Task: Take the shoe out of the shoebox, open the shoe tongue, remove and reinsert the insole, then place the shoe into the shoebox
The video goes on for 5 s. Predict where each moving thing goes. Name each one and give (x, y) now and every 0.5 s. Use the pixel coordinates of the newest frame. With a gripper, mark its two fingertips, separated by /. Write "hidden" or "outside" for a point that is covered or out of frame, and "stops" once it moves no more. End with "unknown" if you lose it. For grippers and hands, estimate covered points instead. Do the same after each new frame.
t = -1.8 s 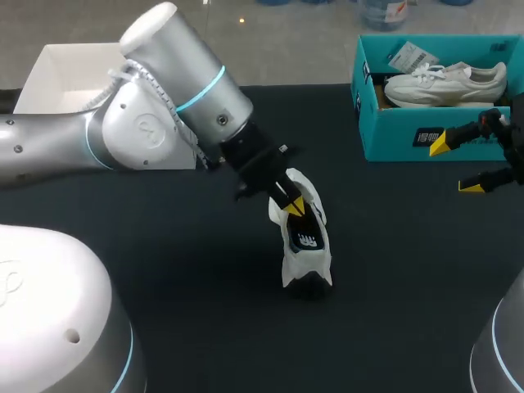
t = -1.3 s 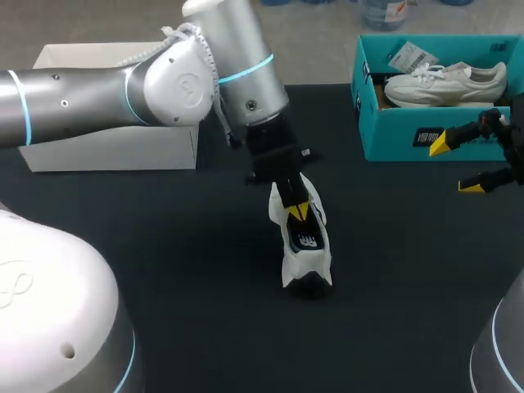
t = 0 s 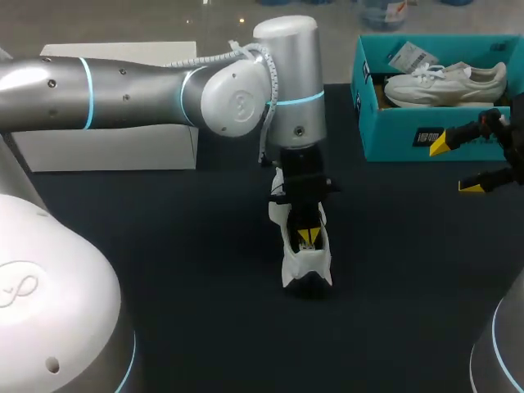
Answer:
robot's left gripper: (311, 243)/(310, 243) (305, 257)/(304, 257) (308, 268)/(307, 268) (312, 254)/(312, 254) (309, 263)/(308, 263) (311, 265)/(310, 265) (308, 251)/(307, 251) (307, 257)/(306, 257) (305, 258)/(304, 258) (307, 269)/(306, 269) (312, 257)/(311, 257)

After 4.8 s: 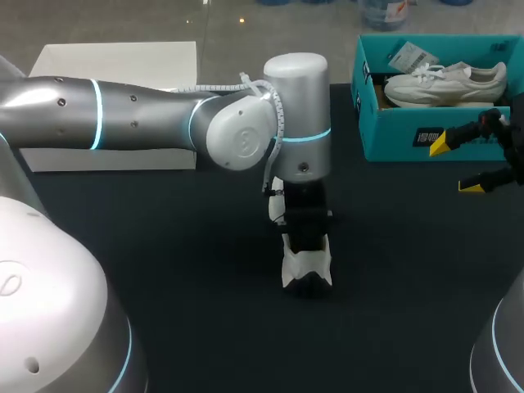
robot's left gripper: (309, 270)/(308, 270) (313, 241)/(312, 241) (311, 230)/(311, 230) (305, 218)/(304, 218) (314, 219)/(292, 223) (322, 215)/(281, 223) (326, 202)/(285, 211) (319, 181)/(283, 189) (293, 173)/(286, 175) (288, 191)/(287, 191) (290, 197)/(289, 197)

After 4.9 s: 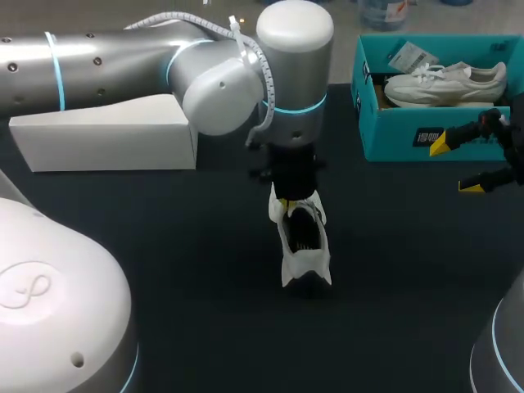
robot's left gripper: (287, 203)/(287, 203) (295, 203)/(295, 204) (296, 202)/(295, 203) (295, 195)/(294, 195) (299, 192)/(299, 192) (300, 192)/(300, 193) (293, 197)/(293, 198) (298, 206)/(299, 222) (300, 224)/(304, 259) (307, 247)/(312, 281) (310, 257)/(314, 289)

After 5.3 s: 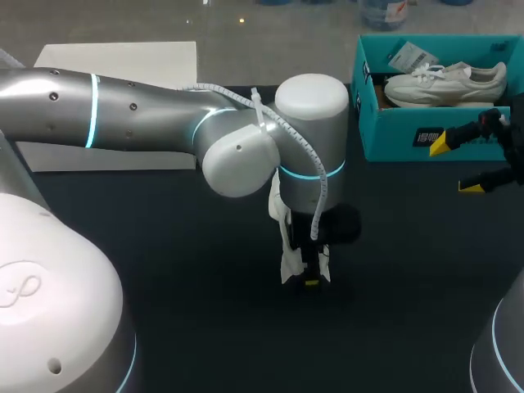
white sneaker with black logo: (300, 230) (297, 224) (302, 203) (313, 169) (312, 144) (275, 118) (210, 88) (146, 68) (88, 52) (72, 46) (57, 42)
robot's left gripper: (309, 266)/(311, 284) (305, 272)/(306, 278) (308, 251)/(308, 257) (313, 221)/(313, 227) (309, 190)/(308, 197) (272, 164)/(270, 170) (206, 138)/(204, 144) (123, 108)/(121, 113) (68, 88)/(65, 92) (52, 81)/(50, 86) (37, 73)/(34, 78)

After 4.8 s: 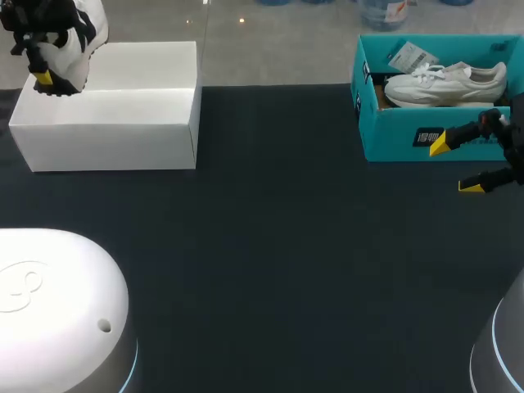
white sneaker with black logo: (69, 44) (40, 38) (49, 44) (67, 52) (74, 55) (79, 56) (80, 56) (84, 57) (92, 66) (100, 86) (108, 105)
robot's left gripper: (50, 78)/(48, 83) (22, 69)/(19, 73) (13, 72)/(8, 76) (11, 75)/(4, 78) (11, 74)/(2, 76) (7, 63)/outside (8, 62)/(0, 61) (13, 58)/(6, 57) (31, 60)/(24, 60) (42, 90)/(35, 90) (53, 115)/(46, 115)

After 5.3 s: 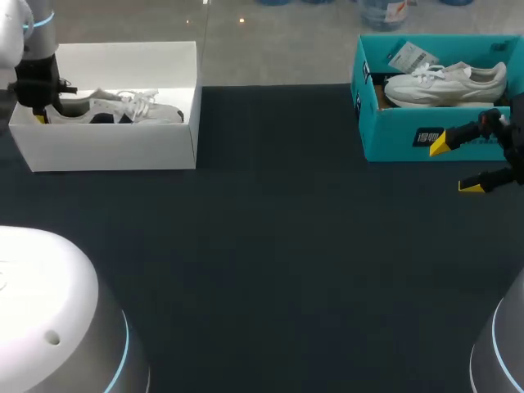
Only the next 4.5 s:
robot's left gripper: (54, 124)/(48, 124) (56, 132)/(50, 131) (63, 132)/(44, 130) (78, 97)/(39, 100) (67, 62)/(24, 69) (61, 53)/(17, 60) stops
robot's right gripper: (431, 155)/(457, 185) (431, 155)/(457, 185) (431, 155)/(457, 185) (431, 155)/(457, 185) (432, 156)/(459, 185) (496, 128)/outside (510, 112)/outside (521, 95)/outside (518, 62)/outside (513, 50)/outside

